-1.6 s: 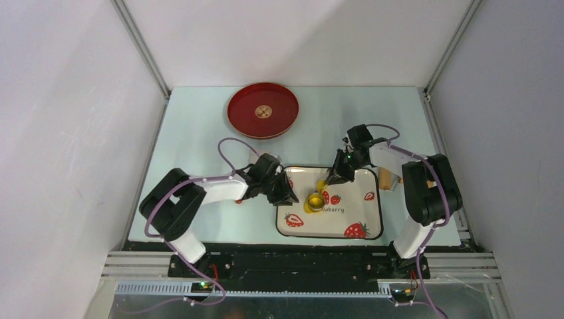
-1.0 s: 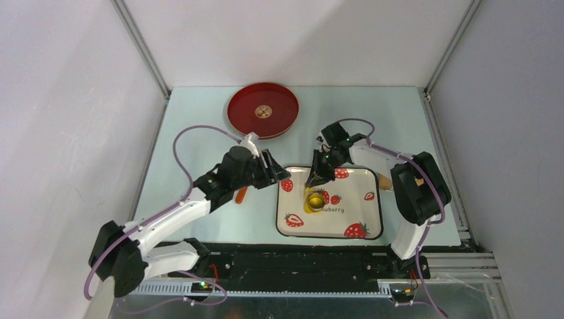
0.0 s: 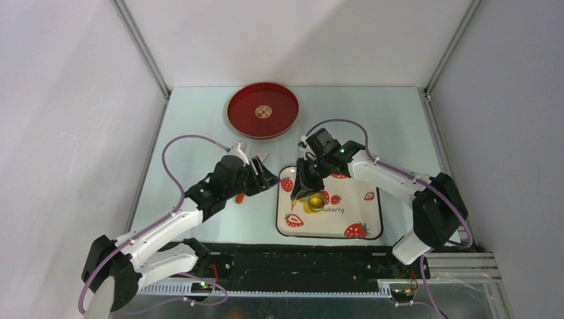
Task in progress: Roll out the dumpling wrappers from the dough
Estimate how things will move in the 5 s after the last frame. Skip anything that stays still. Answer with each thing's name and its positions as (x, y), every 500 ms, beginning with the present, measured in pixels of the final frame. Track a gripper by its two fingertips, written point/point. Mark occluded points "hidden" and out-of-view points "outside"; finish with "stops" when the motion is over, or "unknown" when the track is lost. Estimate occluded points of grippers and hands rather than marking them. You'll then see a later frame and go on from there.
yellow dough strip: (304, 202) (318, 200) (333, 198) (336, 184) (325, 172) (302, 174) (296, 180) (298, 180) (304, 180) (298, 181) (297, 181)
robot's left gripper: (267, 183)/(278, 179) (266, 184)/(278, 179) (266, 186)/(278, 182) (266, 184)/(278, 180) (257, 174)/(270, 171) (249, 172)/(264, 169) (249, 174)/(265, 170) (250, 176)/(266, 172) (253, 183)/(269, 178) (263, 187)/(272, 183) (274, 186)/(279, 185)
robot's right gripper: (292, 198)/(294, 198) (299, 203)/(303, 204) (331, 186)/(337, 188) (347, 172)/(352, 174) (329, 153)/(336, 155) (296, 160)/(303, 162) (284, 175)/(299, 175) (283, 181)/(304, 172) (292, 182)/(313, 175) (280, 176)/(301, 176) (276, 166)/(296, 174)

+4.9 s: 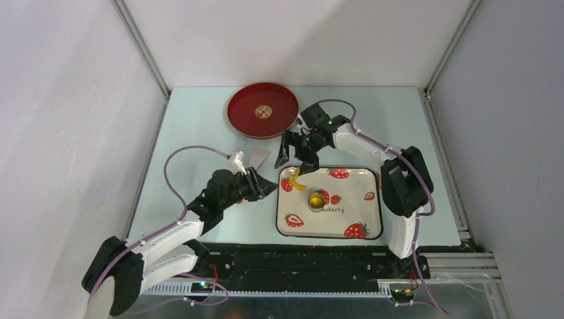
robot's left gripper: (271, 185)/(277, 184) (290, 182)/(294, 182) (294, 180)/(297, 180) (291, 180)/(293, 180) (288, 180)/(293, 180) (291, 179)/(296, 179) (290, 180)/(295, 180) (291, 181)/(294, 181) (281, 183)/(287, 182) (281, 177)/(288, 177) (277, 178)/(284, 181)
robot's right gripper: (276, 167)/(297, 174) (274, 165)/(295, 175) (274, 167)/(295, 177) (277, 167)/(297, 178) (279, 168)/(299, 179) (276, 169)/(296, 180) (277, 170)/(297, 181) (278, 170)/(298, 182) (276, 174)/(297, 185) (272, 171)/(291, 185) (273, 168)/(291, 183)

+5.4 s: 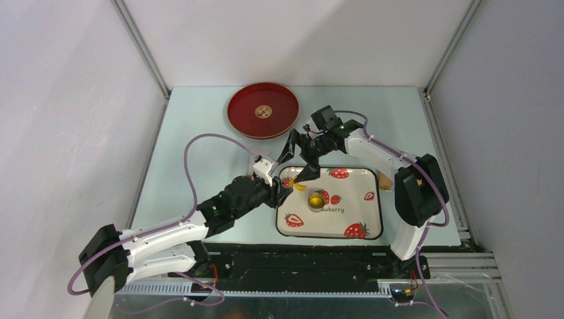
robot's left gripper: (284, 183)/(292, 188) (284, 190)/(291, 195) (288, 183)/(295, 187) (289, 181)/(291, 182) (286, 181)/(295, 184) (286, 180)/(303, 184) (294, 181)/(306, 182) (307, 201)/(314, 201) (309, 203)/(311, 203) (310, 203)/(310, 203) (312, 198)/(312, 198)
robot's right gripper: (276, 166)/(294, 181) (278, 162)/(296, 178) (277, 165)/(295, 180) (276, 166)/(294, 182) (279, 169)/(298, 183) (303, 164)/(323, 176) (328, 182)/(346, 190) (343, 194)/(358, 203) stops

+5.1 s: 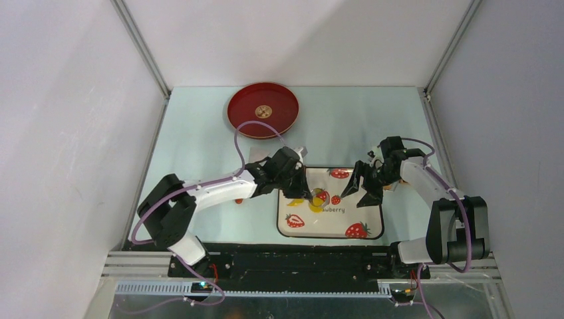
metal ring cutter: (319, 198) (315, 160) (306, 147) (298, 145) stops
orange-handled metal scraper: (250, 174) (250, 174) (250, 174) (250, 174) (250, 174) (250, 174) (250, 174) (250, 174) (250, 174) (251, 178) (254, 188)
robot's left gripper: (311, 197)/(311, 197) (307, 163)/(307, 163) (301, 146)/(301, 146) (288, 151)/(298, 148) (275, 135)/(287, 133) (283, 144)/(288, 145) (293, 157)/(300, 159) (254, 182)/(269, 180) (231, 188)/(246, 187) (238, 190)/(246, 190) (248, 203)/(250, 203)
robot's right gripper: (342, 196)/(356, 205) (347, 190)/(361, 200) (352, 188)/(366, 199) (352, 188)/(366, 200) (348, 183)/(364, 196) (337, 172)/(348, 182) (308, 172)/(323, 182) (362, 182)/(379, 198) (358, 185)/(375, 200) stops

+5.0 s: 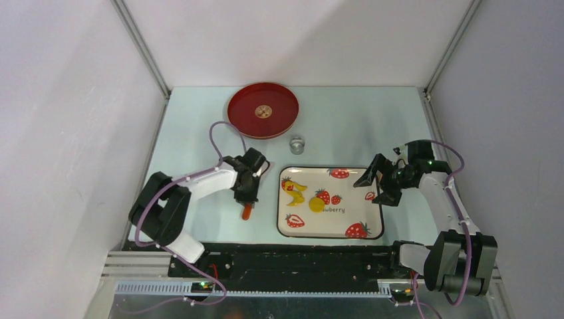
round red plate: (263, 110) (263, 110) (263, 110) (263, 110) (263, 110) (263, 110) (262, 110) (263, 110) (282, 110) (330, 119) (330, 139)
metal ring cutter: (297, 145) (297, 145) (297, 145) (297, 145) (297, 145) (297, 145) (297, 145) (297, 145) (297, 145) (297, 146) (286, 156)
orange-handled metal scraper: (255, 189) (257, 197) (257, 195) (254, 191) (250, 183) (247, 176) (249, 176) (250, 176) (251, 176) (251, 177) (258, 182)
robot's left gripper: (249, 205)/(251, 206) (246, 213)/(257, 215) (252, 214)/(252, 214) (251, 204)/(252, 204) (246, 205)/(246, 205) (245, 196)/(246, 196) (246, 196)/(247, 196) (246, 197)/(247, 197) (248, 197)/(248, 197) (248, 197)/(249, 197) (254, 203)/(254, 203)
robot's right gripper: (355, 185)/(372, 200) (354, 186)/(371, 200) (349, 187)/(367, 201) (345, 189)/(363, 202) (336, 176)/(356, 186) (303, 109)/(318, 117) (292, 119)/(301, 128) (289, 123)/(292, 126) (310, 124)/(312, 125) (356, 139)/(356, 140) (360, 163)/(361, 164)

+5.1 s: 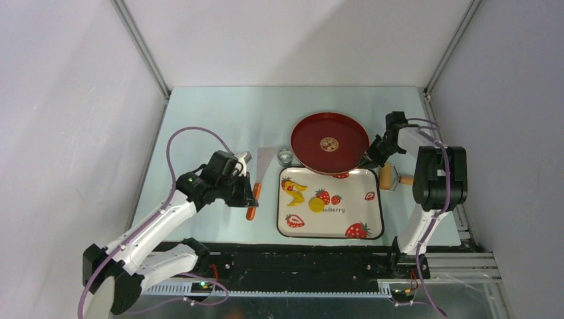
orange-handled metal scraper: (259, 183) (259, 184) (261, 187) (269, 193) (278, 205) (280, 210) (281, 214) (278, 226) (273, 231) (276, 233) (279, 233)
robot's left gripper: (255, 204)/(255, 204) (255, 205)/(256, 205) (254, 207)/(254, 207) (257, 209)/(258, 210) (260, 218)/(261, 218) (262, 222)/(263, 223) (263, 224)/(264, 224) (259, 235)/(260, 236) (254, 241)/(254, 242) (257, 242)/(258, 243) (260, 243)/(261, 244)
robot's right gripper: (358, 165)/(360, 167) (357, 158)/(358, 159) (351, 145)/(364, 159) (358, 156)/(376, 170) (366, 173)/(383, 190) (374, 173)/(392, 188) (375, 180)/(393, 195) (358, 184)/(377, 195) (355, 184)/(374, 194) stops

